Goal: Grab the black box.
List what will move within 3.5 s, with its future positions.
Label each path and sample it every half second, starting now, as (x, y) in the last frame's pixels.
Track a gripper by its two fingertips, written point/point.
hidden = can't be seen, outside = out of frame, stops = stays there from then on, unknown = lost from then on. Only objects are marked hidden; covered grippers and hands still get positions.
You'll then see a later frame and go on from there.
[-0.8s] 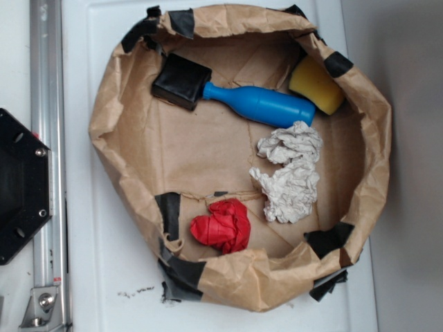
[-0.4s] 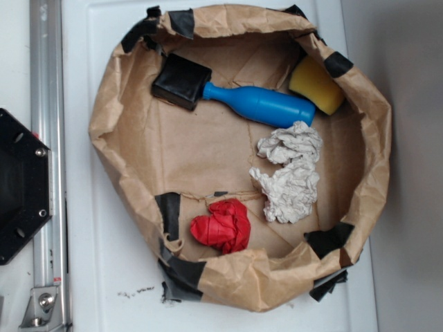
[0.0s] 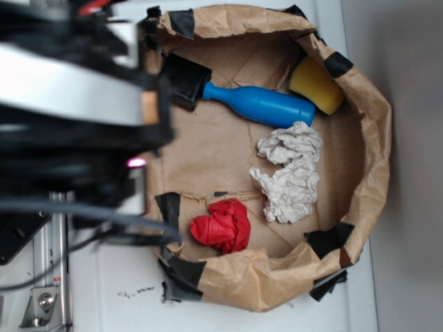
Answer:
black robot gripper: (90, 176)/(90, 80) (174, 122)/(183, 62) (167, 110)/(186, 61) (166, 108)/(187, 61) (171, 103)/(190, 60) (172, 97)/(189, 60) (179, 98)/(195, 62) (192, 108)/(210, 68)

